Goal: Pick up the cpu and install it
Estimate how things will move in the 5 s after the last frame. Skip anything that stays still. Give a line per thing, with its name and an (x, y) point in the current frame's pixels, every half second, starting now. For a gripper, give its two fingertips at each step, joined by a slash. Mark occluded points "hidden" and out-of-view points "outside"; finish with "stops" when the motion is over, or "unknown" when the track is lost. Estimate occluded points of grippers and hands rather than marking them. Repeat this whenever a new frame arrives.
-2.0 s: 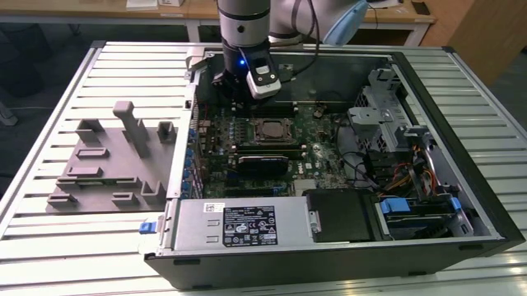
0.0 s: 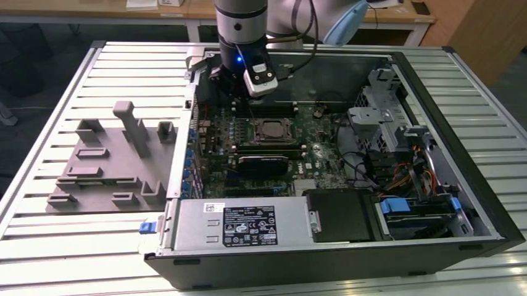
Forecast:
gripper: (246, 109)/(246, 109) (245, 109)/(245, 109) (244, 107)/(244, 107) (243, 106)/(243, 106) (242, 105)/(242, 105) (242, 103)/(241, 103) (241, 102)/(241, 102) (241, 99)/(240, 99) (241, 99)/(241, 99) (244, 99)/(244, 99) (250, 99)/(250, 99)

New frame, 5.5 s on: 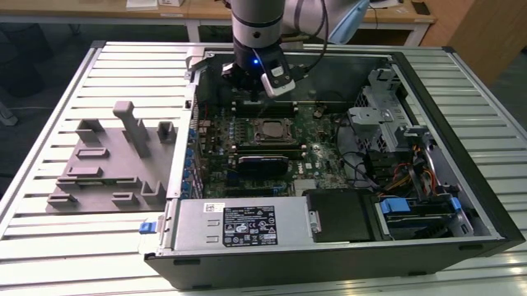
gripper: (255, 99)/(255, 99) (258, 99)/(258, 99) (259, 99)/(259, 99) (262, 100)/(262, 100) (263, 101)/(263, 101) (265, 103)/(264, 102) (266, 103)/(265, 103) (268, 104)/(267, 104) (270, 105)/(270, 105) stops

